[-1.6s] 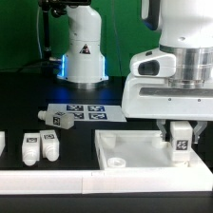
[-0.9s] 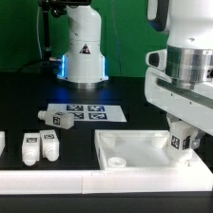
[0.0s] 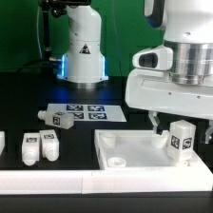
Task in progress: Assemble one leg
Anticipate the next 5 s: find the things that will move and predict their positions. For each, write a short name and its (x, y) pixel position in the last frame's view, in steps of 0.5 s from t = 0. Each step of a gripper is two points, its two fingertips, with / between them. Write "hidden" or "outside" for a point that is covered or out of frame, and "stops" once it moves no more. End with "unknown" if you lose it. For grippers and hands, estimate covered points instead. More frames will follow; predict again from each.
gripper: (163, 135)/(200, 141) (164, 137)/(199, 135) (172, 136)/(189, 137) (175, 135)/(190, 140) (184, 134)/(194, 141) (164, 138)/(200, 145) (165, 140)/(202, 141) (170, 139)/(200, 141) (178, 137)/(193, 141) (182, 137)/(188, 143) (170, 139)/(197, 147)

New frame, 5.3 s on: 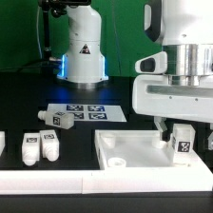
white table leg with tags: (183, 146) (182, 146) (178, 145) (180, 146) (181, 147) stops
gripper: (169, 141)/(205, 147) (159, 146)/(197, 147) (168, 146)/(189, 148) (170, 145)/(184, 149) (173, 143)/(177, 150) (166, 141)/(186, 154) (164, 141)/(198, 150) (165, 144)/(201, 146) (175, 143)/(191, 146) (180, 143)/(185, 149) (179, 141)/(189, 151)

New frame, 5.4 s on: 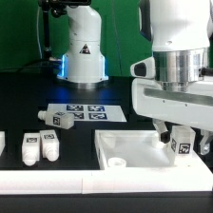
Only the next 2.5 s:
gripper: (168, 143)/(199, 151) (168, 142)/(207, 144) (172, 142)/(202, 143) (175, 141)/(191, 144) (183, 138)/(187, 145) (184, 139)/(186, 146)

